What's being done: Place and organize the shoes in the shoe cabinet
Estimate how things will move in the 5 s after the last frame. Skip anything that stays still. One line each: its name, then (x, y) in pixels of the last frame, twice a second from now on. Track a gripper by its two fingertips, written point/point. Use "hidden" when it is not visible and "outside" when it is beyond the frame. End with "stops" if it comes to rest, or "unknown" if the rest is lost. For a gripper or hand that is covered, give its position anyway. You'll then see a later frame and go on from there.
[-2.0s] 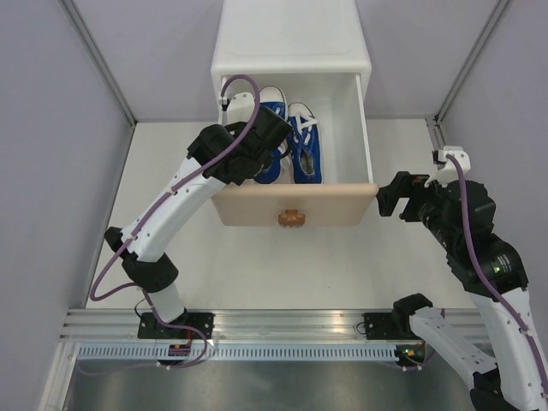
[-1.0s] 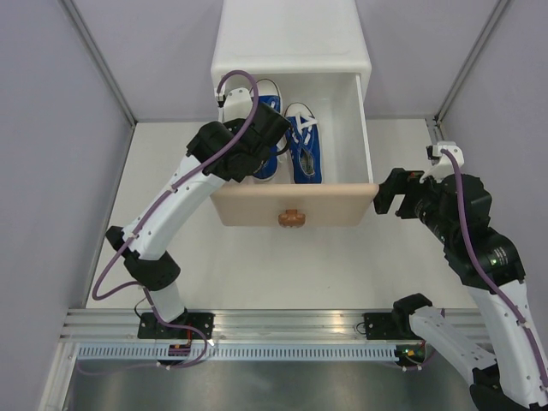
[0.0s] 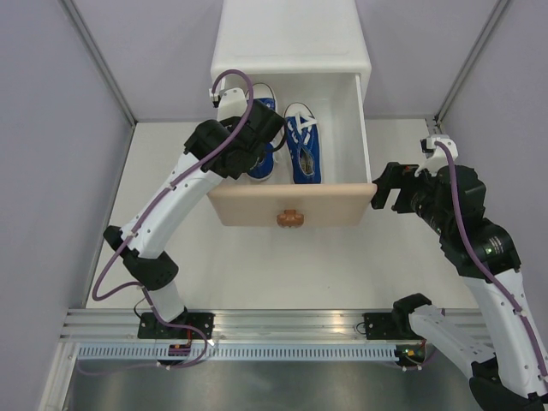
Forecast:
blue sneaker with white laces: (262, 132) (262, 140) (261, 143) (261, 143) (260, 144) (260, 146) (257, 151) stops
robot's left gripper: (244, 152)/(244, 152) (244, 153)/(245, 153) (245, 153)/(246, 153) (245, 153)/(245, 153) (243, 153)/(243, 153) (243, 155)/(243, 155) (238, 151)/(251, 147) (236, 151)/(264, 143) (234, 137)/(268, 128) (237, 121)/(273, 115) (214, 116)/(250, 114)
robot's right gripper: (368, 185)/(401, 184) (368, 183)/(401, 182) (369, 182)/(402, 181) (370, 181)/(403, 180) (370, 181)/(404, 180) (370, 180)/(404, 179) (372, 178)/(407, 176) (375, 176)/(410, 175) (377, 176)/(413, 174) (380, 177)/(416, 175) (380, 183)/(416, 176)

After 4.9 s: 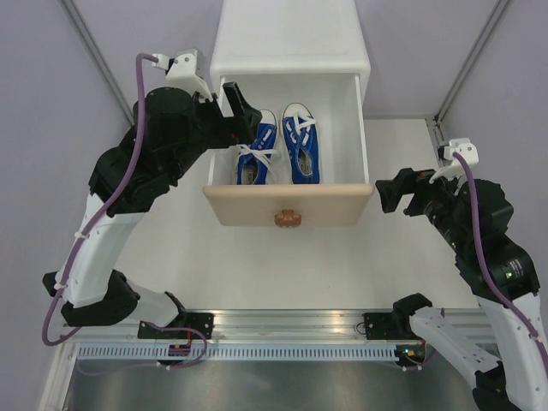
blue sneaker with white laces: (257, 151) (257, 151) (257, 151) (257, 151) (259, 143) (261, 125) (262, 104) (263, 92) hidden hidden hidden
blue sneaker with white laces: (301, 145) (301, 145) (301, 145) (301, 145) (302, 137) (302, 119) (300, 99) (299, 89) hidden hidden hidden
beige drawer with bear knob: (289, 158) (289, 158) (289, 158) (289, 158) (291, 151) (292, 134) (291, 114) (290, 98) (290, 92) stops
robot's left gripper: (222, 116)/(259, 113) (168, 154)/(202, 157) (187, 198)/(217, 210) (205, 198)/(234, 210) (217, 191)/(246, 203) (222, 167)/(254, 174) (223, 143)/(258, 145) (199, 124)/(234, 119) (204, 123)/(237, 118) (162, 154)/(197, 148) (110, 223)/(143, 215)
robot's right gripper: (378, 181)/(414, 176) (387, 197)/(422, 183) (365, 216)/(393, 195) (355, 206)/(381, 185) (351, 194)/(378, 175) (351, 162)/(382, 151) (352, 127)/(386, 122) (347, 114)/(381, 112) (343, 115)/(377, 114) (388, 134)/(427, 136) (434, 199)/(474, 203)

